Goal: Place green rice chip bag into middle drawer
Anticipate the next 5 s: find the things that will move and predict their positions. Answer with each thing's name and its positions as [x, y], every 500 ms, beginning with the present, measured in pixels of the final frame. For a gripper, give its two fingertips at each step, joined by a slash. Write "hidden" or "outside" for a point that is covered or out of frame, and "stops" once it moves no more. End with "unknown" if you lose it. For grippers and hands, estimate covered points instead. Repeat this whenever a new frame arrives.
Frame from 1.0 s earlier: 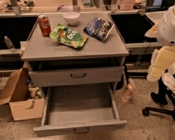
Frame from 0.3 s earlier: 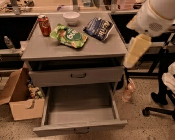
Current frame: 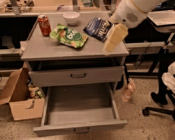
green rice chip bag: [69, 36] [69, 36] [69, 36] [69, 36] [69, 36] [69, 36] [68, 37] [65, 37] [65, 33] [65, 33] [64, 33]
robot gripper: [106, 53]/[110, 20] [86, 45]/[95, 19] [83, 43]/[92, 20] [77, 39]/[87, 22] [70, 37]/[81, 23] [63, 38]/[73, 26] [58, 40]/[67, 29] [57, 38]/[61, 32] [59, 32]/[61, 28] stops

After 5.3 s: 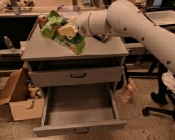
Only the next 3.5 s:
green rice chip bag: [64, 32] [75, 59] [87, 80] [90, 84] [96, 95] [100, 100] [102, 104] [102, 106]
robot gripper: [59, 31]/[61, 27] [71, 58]/[73, 50] [83, 79]/[87, 70] [86, 84]/[89, 75] [92, 94]/[95, 87] [97, 98]/[100, 93] [98, 101]/[101, 97] [98, 103]/[101, 99]

